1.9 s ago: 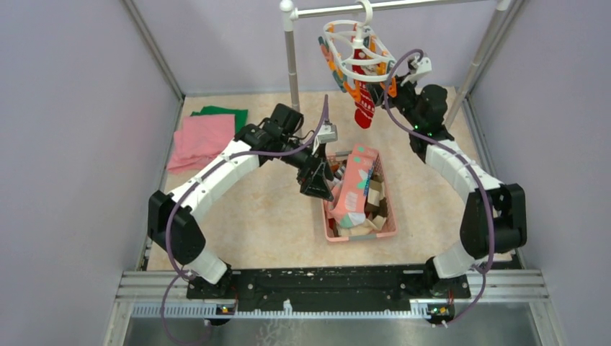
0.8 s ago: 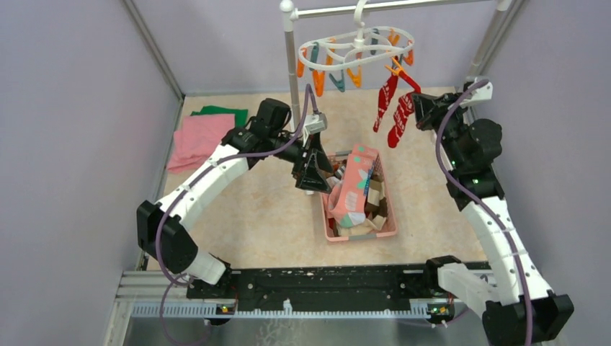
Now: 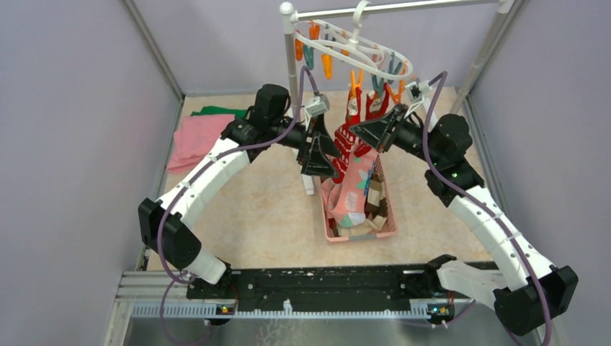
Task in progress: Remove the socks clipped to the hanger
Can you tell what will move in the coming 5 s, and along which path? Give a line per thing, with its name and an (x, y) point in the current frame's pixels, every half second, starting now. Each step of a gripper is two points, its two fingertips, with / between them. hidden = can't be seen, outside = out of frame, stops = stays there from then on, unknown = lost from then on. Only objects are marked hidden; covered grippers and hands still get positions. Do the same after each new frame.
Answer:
red patterned sock 1: (346, 138) (347, 129) (342, 133) (337, 135) (339, 134) (340, 133) (340, 153) (346, 184) (352, 193) stops
red patterned sock 2: (372, 119) (378, 115) (377, 117) (376, 119) (365, 123) (369, 124) (377, 118) (377, 115) (376, 114) (372, 107) (360, 118)
robot's left gripper: (340, 155)/(339, 174) (336, 131)/(339, 149) (336, 124)/(337, 143) (342, 137)/(342, 137) (343, 133)/(343, 133) (344, 133)/(344, 133) (343, 144)/(343, 144) (353, 174)/(354, 179) (344, 176)/(348, 192) (330, 164)/(334, 178) (336, 135)/(341, 152)
robot's right gripper: (350, 126)/(350, 126) (346, 119)/(346, 119) (343, 119)/(343, 119) (341, 118)/(343, 117) (344, 81)/(357, 79) (348, 71)/(357, 71) (355, 67)/(355, 67) (351, 81)/(361, 81) (368, 108)/(391, 108) (369, 104)/(371, 104) (367, 104)/(367, 104)

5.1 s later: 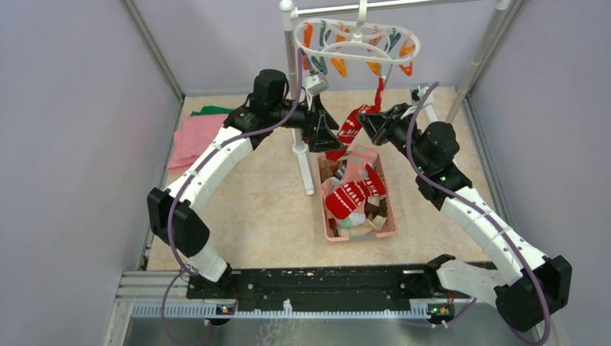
red patterned sock 2: (356, 122) (347, 127) (345, 135) (344, 138) (344, 140) (344, 140) (342, 147) (344, 173) (348, 191) stops
white hanger with colored clips: (357, 44) (365, 49) (357, 47) (358, 48) (359, 49) (360, 48) (360, 48) (356, 47) (367, 51) (388, 52) (386, 47)
white and silver garment rack: (384, 84) (384, 84) (384, 84) (384, 84) (384, 84) (384, 84) (384, 84) (385, 86) (395, 103) (397, 107) (387, 91)
robot's left gripper: (339, 128)/(345, 146) (344, 127)/(351, 141) (349, 144)/(349, 144) (346, 154)/(346, 154) (343, 160)/(343, 160) (343, 160)/(343, 160) (344, 160)/(344, 160) (356, 181)/(356, 191) (340, 174)/(343, 193) (321, 164)/(326, 183) (323, 154)/(329, 173)
robot's right gripper: (358, 113)/(358, 113) (343, 118)/(346, 117) (374, 100)/(383, 98) (368, 93)/(369, 89) (367, 90)/(368, 86) (361, 82)/(361, 81) (363, 79)/(363, 79) (363, 85)/(367, 84) (368, 124)/(378, 120) (352, 116)/(366, 112) (360, 110)/(380, 106)

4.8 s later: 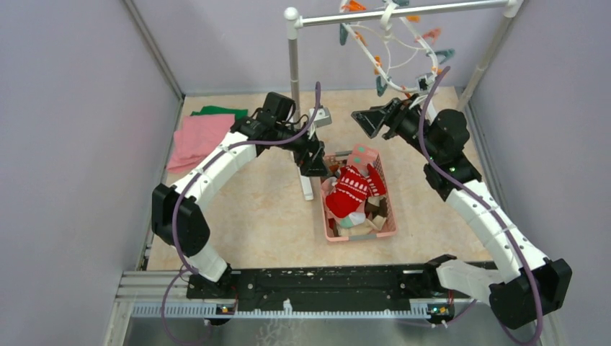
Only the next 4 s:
white hanger with colored clips: (393, 45) (377, 49) (378, 50) (375, 48) (371, 43) (377, 46) stops
white and silver garment rack: (387, 91) (387, 91) (385, 89) (382, 83) (377, 75) stops
robot's left gripper: (325, 155)/(330, 175) (317, 146)/(325, 164) (314, 137)/(325, 154) (309, 117)/(321, 134) (301, 122)/(313, 138) (269, 148)/(283, 165) (243, 166)/(265, 174) (237, 159)/(261, 166) (236, 173)/(259, 180)
robot's right gripper: (354, 112)/(371, 108) (365, 112)/(385, 106) (379, 100)/(401, 92) (388, 108)/(410, 100) (394, 137)/(417, 140) (408, 159)/(434, 171) (433, 163)/(459, 179) (434, 164)/(459, 179) (416, 166)/(445, 173)

